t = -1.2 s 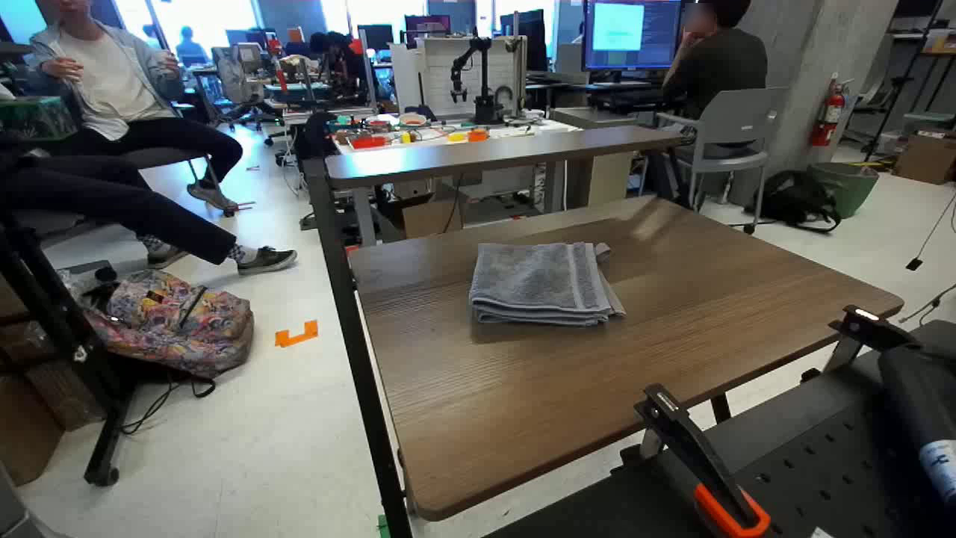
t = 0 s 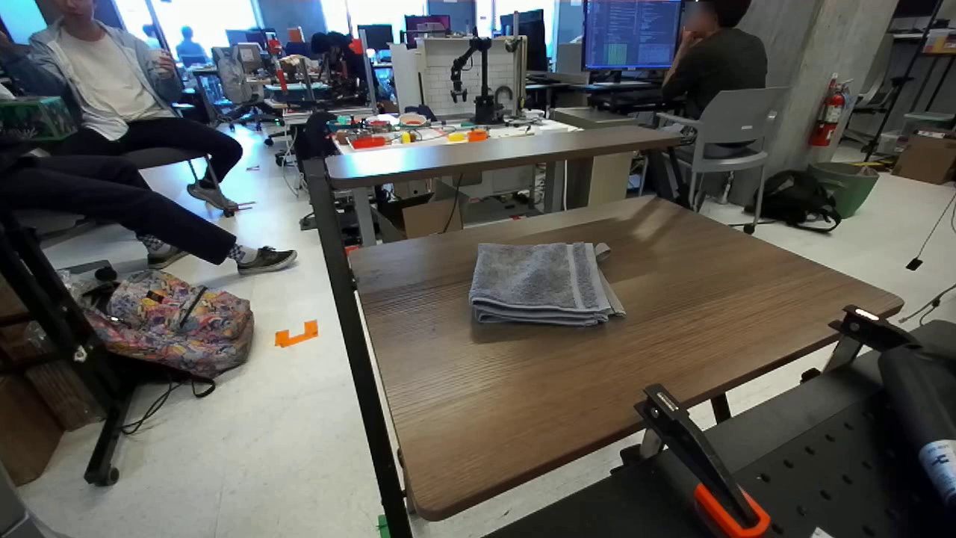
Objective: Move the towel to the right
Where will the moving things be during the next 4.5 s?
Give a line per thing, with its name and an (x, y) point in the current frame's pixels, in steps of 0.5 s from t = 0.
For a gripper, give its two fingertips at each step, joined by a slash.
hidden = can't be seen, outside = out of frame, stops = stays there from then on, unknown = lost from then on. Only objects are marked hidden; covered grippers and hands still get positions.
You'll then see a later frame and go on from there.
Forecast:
folded gray towel: (544, 284) (544, 284) (544, 284) (544, 284) (544, 284) (544, 284) (559, 279) (599, 271) (678, 260) (715, 256)
gripper: outside outside (662, 126)/(557, 128) (636, 220)/(554, 224) (593, 270)/(520, 275) (566, 282)/(499, 287) (577, 280)/(513, 283) (620, 272)/(558, 272) (698, 262)/(635, 258) (743, 249)/(678, 245)

